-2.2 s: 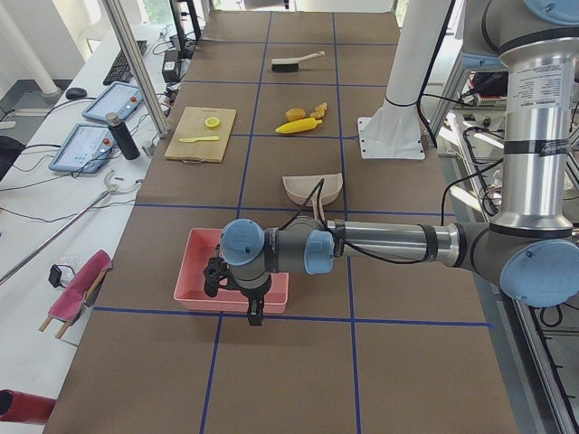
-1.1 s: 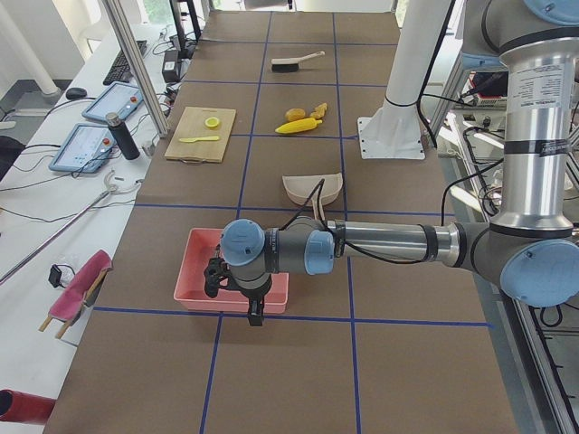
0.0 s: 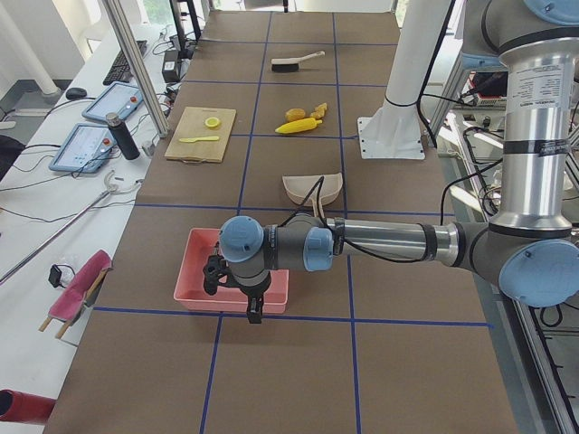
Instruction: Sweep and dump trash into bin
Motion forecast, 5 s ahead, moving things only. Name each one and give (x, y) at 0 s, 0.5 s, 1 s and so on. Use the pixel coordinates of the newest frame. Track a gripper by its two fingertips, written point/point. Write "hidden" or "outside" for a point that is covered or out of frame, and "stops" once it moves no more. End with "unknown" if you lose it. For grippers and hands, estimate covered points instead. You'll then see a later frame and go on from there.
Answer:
hand brush with black bristles: (293, 62) (293, 62) (293, 62) (293, 62) (293, 62) (293, 62) (293, 62) (293, 62) (293, 62) (288, 55) (282, 47)
robot's left gripper: (259, 314)/(262, 281) (259, 283)/(262, 252) (257, 248)/(261, 220) (257, 217)/(266, 192) (275, 185)/(292, 168) (289, 179)/(312, 168) (287, 188)/(311, 183) (296, 193)/(320, 189) (302, 205)/(326, 202) (301, 211)/(325, 208) (302, 214)/(324, 211)
robot's right gripper: (285, 13)/(284, 4) (291, 28)/(289, 19) (305, 48)/(303, 38) (315, 57)/(313, 47) (316, 59)/(314, 49) (314, 62)/(312, 52) (312, 64)/(310, 54) (312, 63)/(311, 56) (312, 62)/(311, 59) (305, 59)/(305, 56) (301, 51)/(301, 48)

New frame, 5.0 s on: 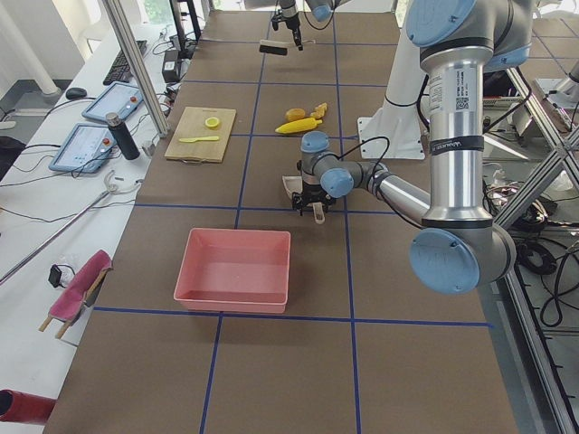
beige dustpan: (313, 191) (311, 191) (311, 183) (312, 174) (299, 161) (288, 148) (295, 146) (299, 145) stops
hand brush with black bristles: (281, 46) (281, 44) (279, 44) (276, 44) (284, 44) (291, 45) (298, 50) (306, 59) (315, 71) (324, 83) (327, 90)
robot's left gripper: (302, 214)/(324, 212) (314, 213)/(319, 213) (319, 207)/(319, 207) (313, 193)/(313, 193) (297, 171)/(297, 171) (290, 164)/(290, 164) (298, 161)/(298, 161) (301, 161)/(301, 161) stops
robot's right gripper: (301, 50)/(301, 47) (301, 48)/(301, 46) (296, 46)/(296, 45) (298, 49)/(298, 48) (307, 49)/(307, 48) (311, 47)/(311, 48) (317, 49)/(317, 49) (330, 64)/(329, 64) (336, 76)/(336, 76) (343, 82)/(342, 82) (349, 86)/(348, 86)

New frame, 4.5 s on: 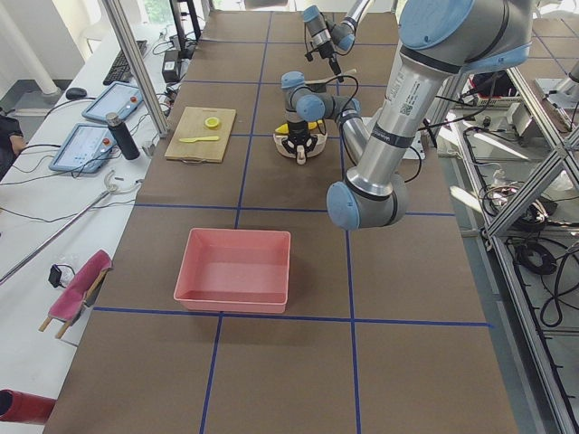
hand brush with black bristles: (324, 83) (327, 90) (330, 96) (329, 103) (319, 108) (316, 111) (313, 114) (310, 116) (296, 103) (281, 90) (283, 97)
yellow corn cob: (298, 126) (298, 126) (298, 126) (298, 126) (298, 127) (297, 130) (297, 133) (297, 136) (293, 137) stops
ginger root: hidden hidden hidden hidden (319, 125) (318, 128) (317, 132) (316, 136) (314, 136) stops
robot's right gripper: (343, 82)/(342, 82) (349, 86)/(348, 86) (353, 94)/(352, 93) (353, 103)/(353, 102) (345, 112)/(345, 111) (340, 117)/(339, 116) (336, 125)/(336, 124) (335, 127)/(335, 126) (326, 110)/(326, 110) (306, 91)/(306, 91) (306, 93)/(305, 93)

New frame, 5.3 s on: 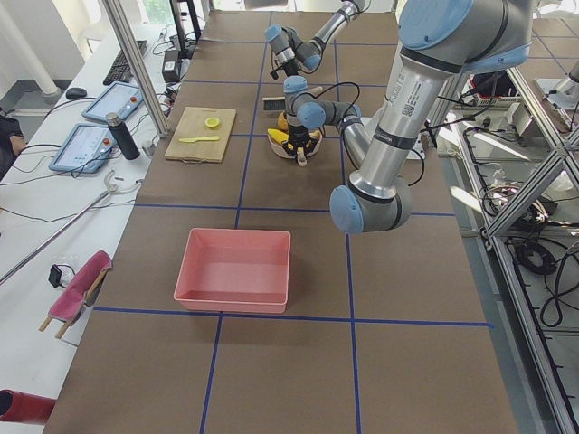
beige dustpan: (296, 146) (295, 146) (295, 146) (295, 145) (294, 144) (292, 142) (287, 138) (279, 134) (260, 137) (240, 140) (234, 157)
hand brush with black bristles: (285, 101) (289, 109) (293, 116) (297, 122) (300, 124) (298, 119) (289, 108) (277, 94) (262, 73) (247, 52) (242, 42)
yellow corn cob: (289, 138) (288, 139) (288, 139) (288, 139) (287, 139) (285, 136) (279, 131) (270, 127) (249, 131) (229, 136) (221, 155)
brown potato: (287, 120) (287, 124) (287, 128) (288, 131) (291, 132) (290, 130) (287, 126) (280, 122) (259, 124) (237, 126) (228, 142)
ginger root: (311, 136) (311, 136) (311, 136) (310, 135) (309, 135) hidden hidden hidden hidden hidden (245, 138)
robot's left gripper: (301, 161)/(301, 161) (301, 161)/(301, 161) (301, 161)/(301, 161) (301, 160)/(301, 160) (301, 160)/(301, 160) (300, 157)/(300, 157) (297, 154)/(297, 154) (295, 148)/(295, 148) (285, 141)/(285, 141) (266, 151)/(266, 151) (257, 174)/(257, 174)
robot's right gripper: (310, 99)/(309, 99) (315, 110)/(314, 109) (320, 118)/(320, 117) (323, 122)/(323, 121) (328, 126)/(327, 125) (327, 121)/(327, 120) (316, 109)/(317, 109) (298, 93)/(299, 92) (272, 67)/(273, 67) (259, 54)/(260, 53) (261, 53)/(262, 52)

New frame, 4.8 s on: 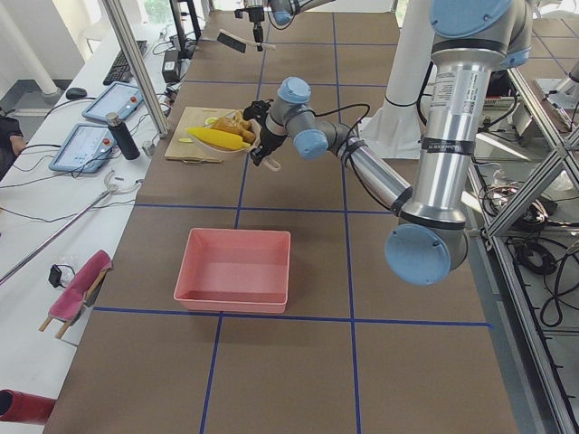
beige dustpan: (230, 142) (238, 172) (247, 202) (256, 229) (266, 256) (270, 273) (267, 275) (264, 278) (268, 280) (275, 281) (282, 283)
hand brush with black bristles: (240, 42) (245, 42) (251, 42) (266, 45) (282, 48) (294, 52) (301, 57) (309, 62) (310, 65) (308, 67) (306, 69)
yellow corn cob: (218, 138) (223, 173) (229, 208) (240, 234) (250, 260) (256, 275) (254, 270) (251, 266) (239, 266) (222, 268) (205, 271)
brown potato: (226, 128) (229, 158) (233, 189) (244, 214) (255, 240) (261, 255) (258, 253) (256, 251) (247, 252) (235, 255) (223, 258)
ginger root: (243, 126) (247, 150) (252, 175) (262, 199) (273, 223) (280, 238) hidden hidden hidden hidden (266, 262)
robot's left gripper: (259, 162)/(259, 162) (261, 186)/(261, 186) (289, 221)/(289, 221) (309, 250)/(309, 250) (319, 275)/(319, 275) (314, 294)/(314, 294) (301, 294)/(301, 294) (299, 290)/(299, 290) (303, 283)/(303, 283) (309, 288)/(309, 288) (318, 293)/(318, 293)
robot's right gripper: (260, 53)/(260, 52) (263, 52)/(264, 51) (270, 51)/(272, 49) (280, 46)/(280, 44) (301, 42)/(301, 40) (318, 50)/(318, 47) (329, 54)/(328, 51) (332, 61)/(331, 58) (328, 67)/(327, 64) (327, 69)/(326, 66) (325, 71)/(325, 68)

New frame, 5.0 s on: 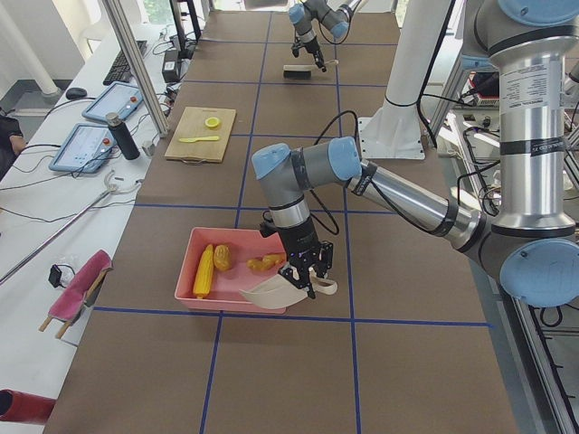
beige dustpan: (282, 283) (260, 244) (237, 205) (248, 185) (266, 168) (282, 155) (279, 165) (277, 174) stops
robot's left gripper: (319, 294)/(319, 294) (304, 283)/(304, 283) (269, 232)/(269, 232) (259, 184)/(259, 184) (277, 168)/(277, 168) (289, 173)/(289, 173) (284, 188)/(284, 188) (278, 192)/(279, 192) (269, 182)/(291, 176) (257, 191)/(275, 178) (234, 229)/(246, 208)
robot's right gripper: (325, 71)/(325, 68) (323, 73)/(323, 64) (308, 60)/(309, 51) (288, 37)/(289, 27) (286, 22)/(285, 12) (285, 10)/(286, 1) (281, 10)/(282, 1) stops

